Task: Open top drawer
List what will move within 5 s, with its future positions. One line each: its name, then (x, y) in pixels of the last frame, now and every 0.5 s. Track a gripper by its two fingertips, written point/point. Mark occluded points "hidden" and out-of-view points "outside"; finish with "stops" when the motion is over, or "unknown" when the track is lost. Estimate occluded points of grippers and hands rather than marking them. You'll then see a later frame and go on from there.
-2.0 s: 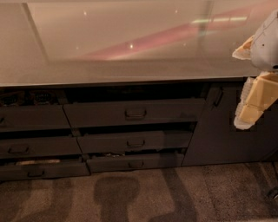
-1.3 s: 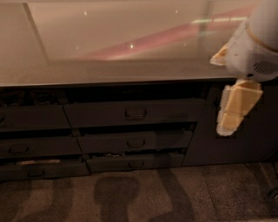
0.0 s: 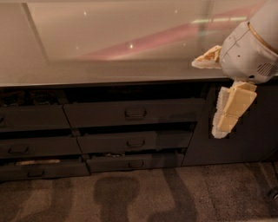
robot gripper: (192, 65)/(217, 136) (191, 65)/(217, 135) (192, 65)/(215, 134) (193, 69)/(215, 131) (197, 73)/(217, 125) (197, 75)/(215, 121) (191, 76)/(208, 121) (176, 82)/(194, 125) (160, 90)/(180, 131) (160, 90)/(182, 131) (159, 90)/(183, 131)

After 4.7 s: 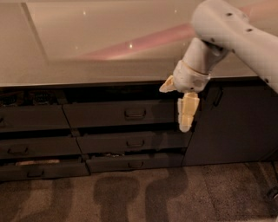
robot gripper: (160, 90)/(184, 131) (158, 90)/(182, 131) (155, 89)/(180, 131) (153, 89)/(179, 132) (152, 88)/(178, 134) (151, 88)/(178, 136) (154, 91)/(180, 137) (156, 95)/(182, 139) (155, 96)/(182, 140) (155, 97)/(182, 141) (158, 96)/(181, 142)

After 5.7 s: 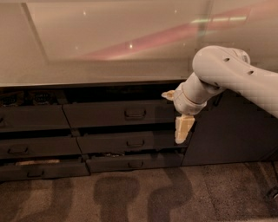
robot gripper: (162, 95)/(179, 142) (166, 93)/(182, 137) (166, 95)/(183, 137) (164, 95)/(182, 137) (164, 96)/(180, 138) (166, 98)/(180, 138) (166, 98)/(181, 137) (167, 98)/(181, 137) (167, 98)/(181, 137) (169, 98)/(183, 136) (170, 98)/(180, 130)

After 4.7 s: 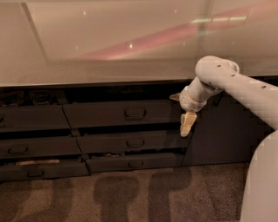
gray drawer with metal handle: (135, 107) (135, 108) (135, 109) (135, 110) (135, 113) (135, 115) (135, 116) stops
green chip bag: (124, 87) (124, 88) (125, 89) (125, 90) (125, 92) (125, 93) (125, 94) stops
robot gripper: (170, 98)/(183, 135) (170, 99)/(179, 127) (170, 100)/(174, 118) (169, 101)/(173, 115) (169, 104)/(173, 112) (171, 107)/(173, 114) (172, 108)/(175, 114) (176, 113)/(178, 117) (174, 126)/(176, 130) (169, 143)/(172, 148) (167, 147)/(169, 151)

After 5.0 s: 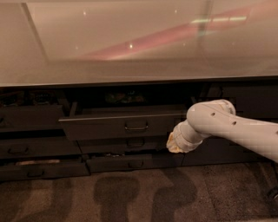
robot gripper: (167, 147)/(169, 151) (169, 136)/(172, 141) (171, 132)/(173, 137) (175, 121)/(178, 125) (180, 114)/(182, 118) (183, 110)/(185, 114) (184, 104)/(186, 108) (184, 104)/(186, 108) (184, 104)/(186, 108) (180, 107)/(181, 110) (178, 108)/(179, 112)

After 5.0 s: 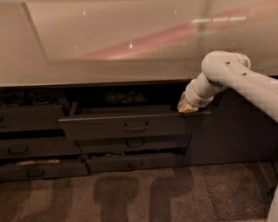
gray drawer with metal handle: (135, 118) (135, 118) (135, 118) (135, 118) (135, 118) (135, 120) (135, 122) (136, 134) (136, 134) (136, 137) (136, 139)
green chip bag: (125, 96) (125, 96) (125, 96) (125, 96) (125, 96) (126, 98) (126, 101) (125, 113) (125, 113) (125, 115) (125, 116)
robot gripper: (178, 108)/(179, 112) (177, 108)/(179, 112) (177, 108)/(179, 111) (178, 108)/(180, 111) (179, 107)/(181, 110) (178, 111)/(180, 114) (178, 114)/(180, 118) (176, 124)/(178, 128) (175, 127)/(177, 131) (174, 130)/(177, 135) (173, 133)/(176, 138)

